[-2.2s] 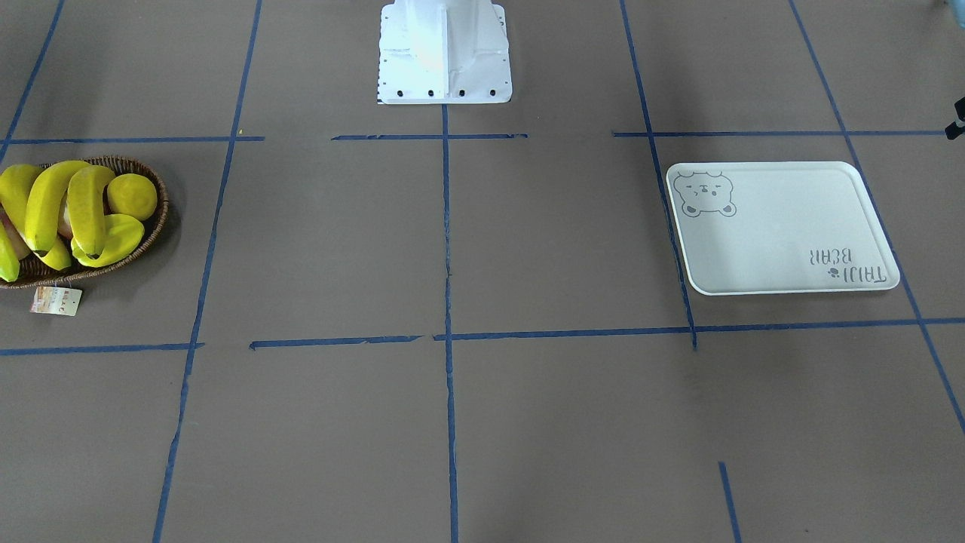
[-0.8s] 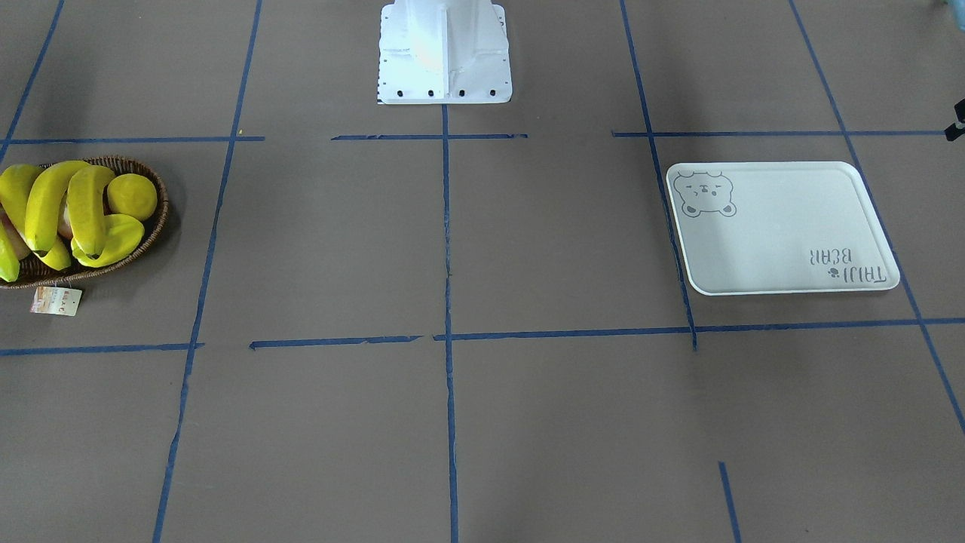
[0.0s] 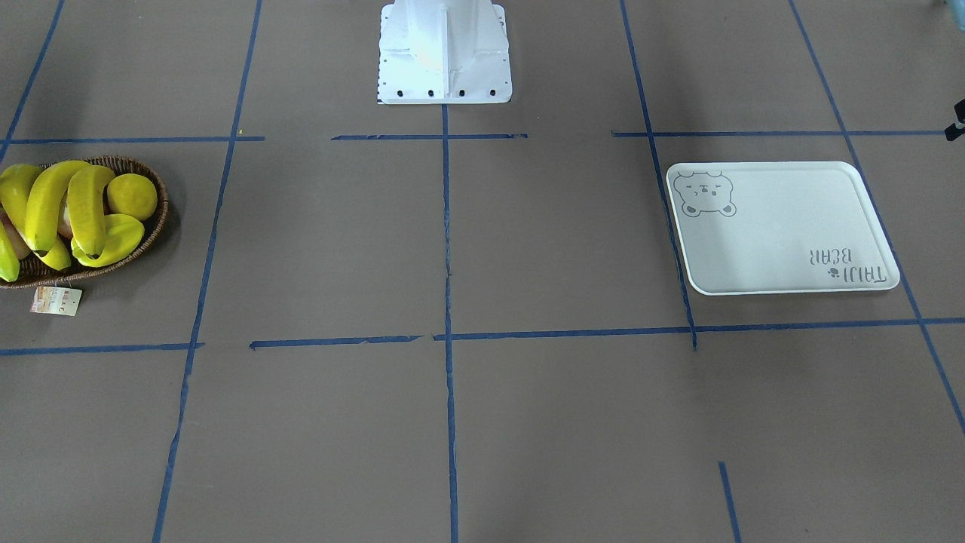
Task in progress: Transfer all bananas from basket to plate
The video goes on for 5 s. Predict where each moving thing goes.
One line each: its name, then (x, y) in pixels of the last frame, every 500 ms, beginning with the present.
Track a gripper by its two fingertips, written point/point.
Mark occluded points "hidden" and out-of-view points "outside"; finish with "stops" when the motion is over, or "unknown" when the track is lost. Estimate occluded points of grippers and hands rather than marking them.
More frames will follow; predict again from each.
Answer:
greenish-yellow banana: (3, 252) (4, 252) (5, 252) (5, 252) hidden hidden hidden hidden (339, 214) (385, 203) (430, 192)
robot's left gripper: outside/(947, 137) outside/(947, 137) outside/(947, 138) outside/(947, 138) outside/(948, 138) outside/(959, 163) outside/(936, 172) (887, 214)/(834, 193) (723, 216)/(675, 193) (592, 190)/(542, 155) (538, 188)/(486, 153)
robot's right gripper: outside outside outside outside outside outside (92, 195)/(68, 202) (242, 201)/(220, 208) (365, 189)/(344, 196) (426, 178)/(405, 185) (462, 166)/(441, 174)

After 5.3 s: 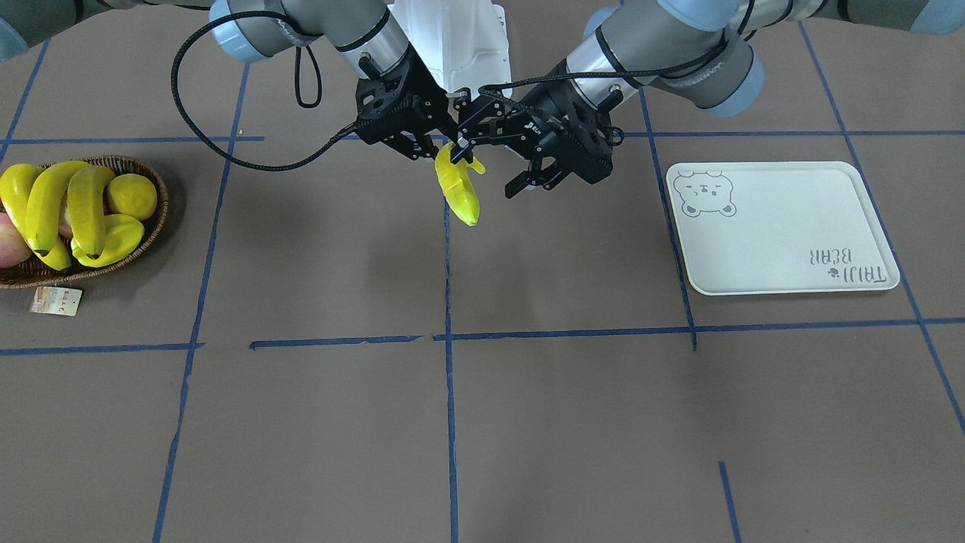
greenish-yellow banana: (457, 186) (460, 185) (464, 184) (467, 185) (475, 189) (563, 218) (682, 233) (797, 220) (836, 227) (851, 240) (853, 243)
robot's left gripper: (506, 193)/(455, 160) (480, 192)/(436, 165) (464, 190)/(436, 174) (461, 190)/(443, 180) (467, 193)/(449, 184) (544, 224)/(528, 220) (681, 241)/(665, 242) (801, 227)/(787, 232) (869, 232)/(859, 242) (878, 236)/(864, 249) (887, 219)/(864, 239)
robot's right gripper: (469, 162)/(448, 171) (474, 158)/(453, 166) (476, 155)/(456, 164) (482, 151)/(448, 165) (488, 130)/(437, 154) (453, 118)/(401, 143) (374, 154)/(323, 169) (304, 164)/(247, 169) (227, 165)/(164, 171) (191, 167)/(126, 174) (147, 159)/(81, 169)

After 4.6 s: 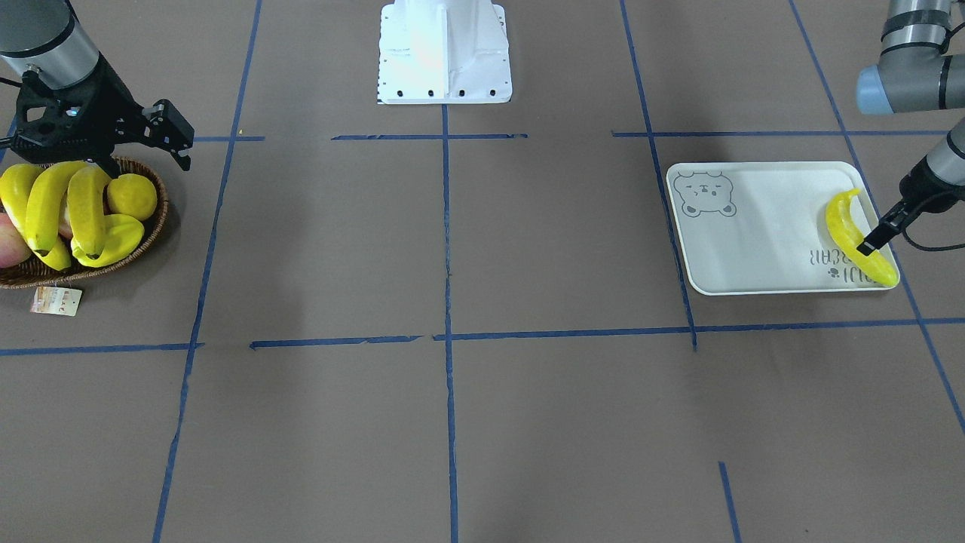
golden-yellow banana: (87, 207) (87, 207) (87, 207) (87, 207) (87, 207) (87, 207) (89, 206) (91, 201) (92, 188) (127, 185) (211, 178)
robot's left gripper: (879, 234)/(862, 250) (886, 216)/(863, 234) (883, 209)/(858, 223) (883, 208)/(859, 222) (883, 207)/(859, 221) (883, 207)/(859, 221) (883, 208)/(858, 221) (882, 208)/(857, 221) (879, 210)/(854, 222) (839, 224)/(813, 230) (730, 217)/(699, 215)
robot's right gripper: (187, 167)/(122, 174) (135, 156)/(68, 166) (109, 156)/(49, 165) (129, 170)/(74, 177) (121, 172)/(69, 181) (117, 179)/(73, 186) (113, 183)/(75, 189) (112, 183)/(84, 188) (107, 162)/(81, 167) (148, 159)/(122, 166) (240, 158)/(216, 167)

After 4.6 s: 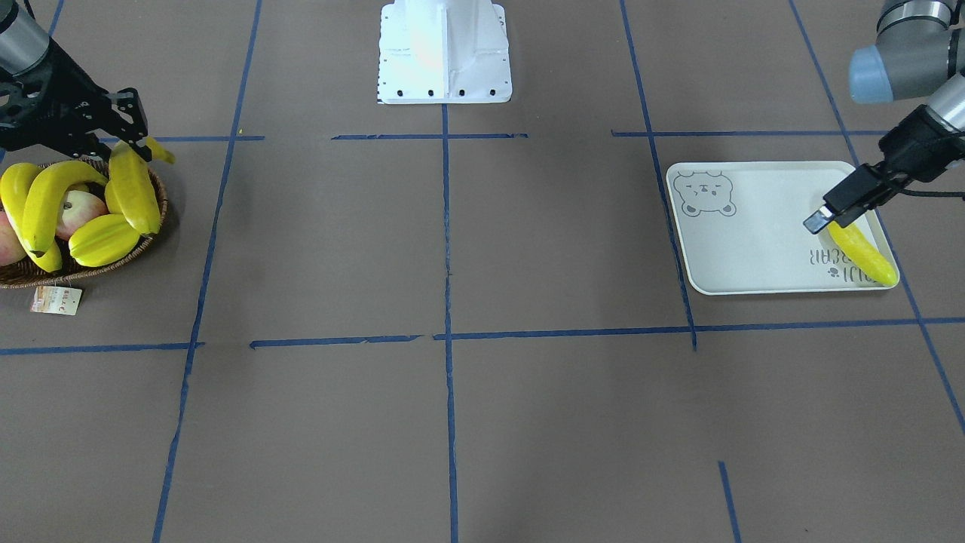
golden-yellow banana: (134, 184) (229, 177) (324, 170) (391, 163) (429, 157) (458, 152) (460, 151) (474, 159) (495, 173) (548, 183) (656, 183)
robot's left gripper: (821, 228)/(794, 232) (714, 214)/(682, 212) (613, 187)/(579, 183) (520, 168)/(482, 161) (481, 164)/(442, 157) (467, 165)/(431, 159) (459, 167)/(432, 162) (455, 168)/(441, 166) (466, 176)/(453, 175) (538, 217)/(525, 219) (648, 203)/(635, 212)
robot's right gripper: (162, 160)/(136, 168) (258, 157)/(235, 165) (348, 142)/(328, 153) (424, 137)/(404, 148) (465, 131)/(444, 142) (473, 125)/(452, 136) (473, 124)/(453, 135) (479, 117)/(444, 136) (479, 95)/(431, 125) (417, 105)/(369, 129) (352, 147)/(297, 159)

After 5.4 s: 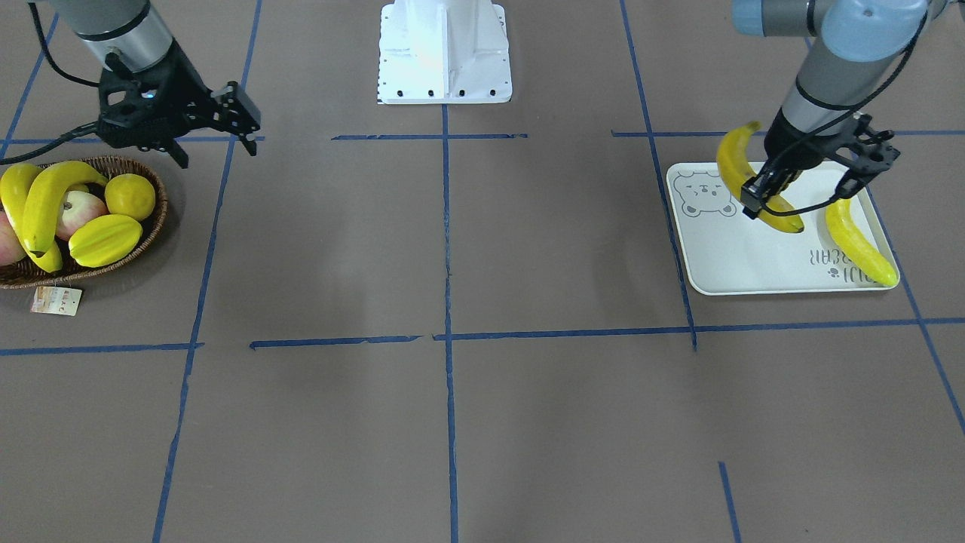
golden-yellow banana: (749, 184) (776, 203) (804, 221) (831, 240) stops
robot's left gripper: (761, 205)/(748, 215) (824, 223)/(813, 234) (840, 245)/(830, 254) (849, 253)/(835, 266) (876, 238)/(849, 260) (809, 221)/(775, 232) (785, 219)/(750, 227) (777, 216)/(742, 223) stops
robot's right gripper: (254, 153)/(192, 164) (145, 153)/(76, 169) (114, 150)/(44, 166) (113, 146)/(43, 163) (107, 142)/(37, 158) (91, 127)/(21, 139) (77, 141)/(12, 149) (86, 162)/(28, 164) (90, 171)/(37, 168) (93, 176)/(44, 173) (88, 180)/(57, 178)

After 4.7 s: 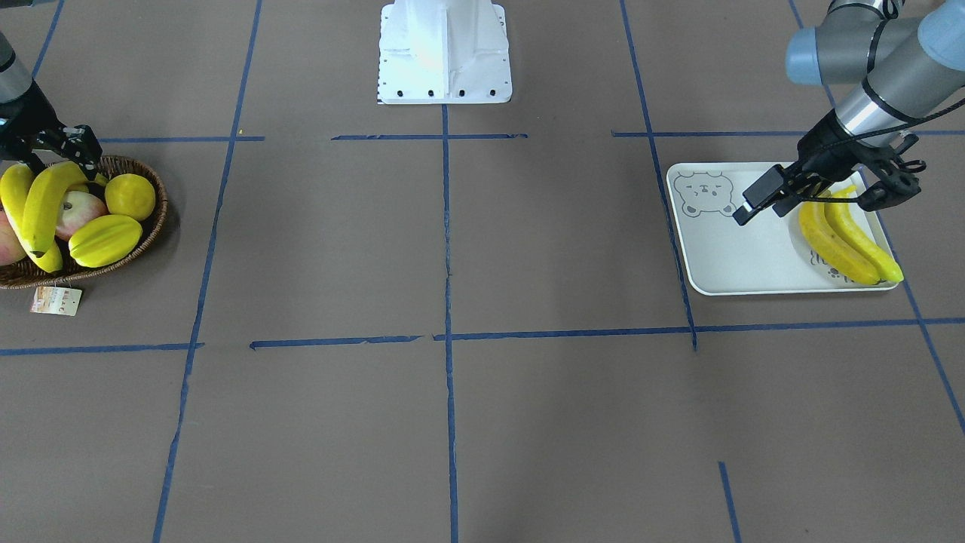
long-stemmed yellow banana: (45, 202) (47, 203) (49, 203) (43, 193) (35, 175) (84, 188) (179, 193) (293, 196) (392, 197) (427, 193) (463, 188)
robot's left gripper: (775, 214)/(739, 221) (774, 214)/(738, 221) (771, 213)/(735, 221) (766, 213)/(730, 220) (765, 213)/(728, 219) (755, 213)/(718, 219) (693, 219)/(651, 213) (624, 212)/(577, 196) (541, 205)/(490, 185) (502, 203)/(450, 183) (490, 205)/(442, 188)
robot's right gripper: (93, 178)/(48, 175) (88, 181)/(58, 179) (86, 182)/(61, 181) (73, 175)/(49, 174) (65, 148)/(38, 145) (105, 153)/(76, 149) (215, 176)/(188, 175) (344, 180)/(322, 183) (434, 174)/(414, 180) (478, 175)/(457, 181) (492, 159)/(472, 166)

